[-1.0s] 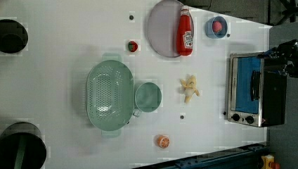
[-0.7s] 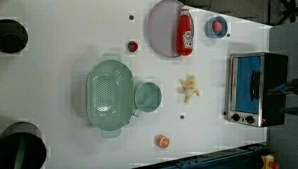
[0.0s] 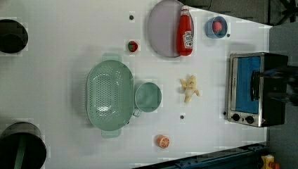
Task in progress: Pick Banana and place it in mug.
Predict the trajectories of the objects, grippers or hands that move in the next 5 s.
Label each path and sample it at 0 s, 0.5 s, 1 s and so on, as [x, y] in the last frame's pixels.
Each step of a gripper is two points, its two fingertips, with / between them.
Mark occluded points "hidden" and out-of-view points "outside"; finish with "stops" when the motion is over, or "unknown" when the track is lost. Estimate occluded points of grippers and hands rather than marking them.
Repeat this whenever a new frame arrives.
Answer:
plush peeled banana: [190, 88] [190, 88] [190, 88] [190, 88] [192, 89] [198, 87] [226, 90] [254, 92] [233, 102] [185, 115] [153, 110]
black two-finger gripper: [255, 75]/[266, 95] [208, 90]/[220, 105] [192, 86]/[205, 99] [185, 87]/[196, 99] [187, 85]/[194, 93] [195, 82]/[202, 91] [222, 84]/[230, 93] [250, 85]/[259, 96] [229, 94]/[238, 105] [181, 107]/[190, 118] [150, 102]/[160, 113]

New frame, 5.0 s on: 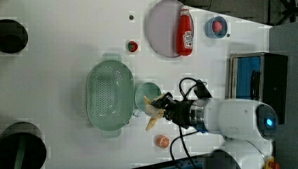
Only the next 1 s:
plush peeled banana: [154, 111] [145, 100] [144, 99]
black two-finger gripper: [151, 103]/[160, 114] [143, 94]/[154, 108] [158, 91]/[171, 110]

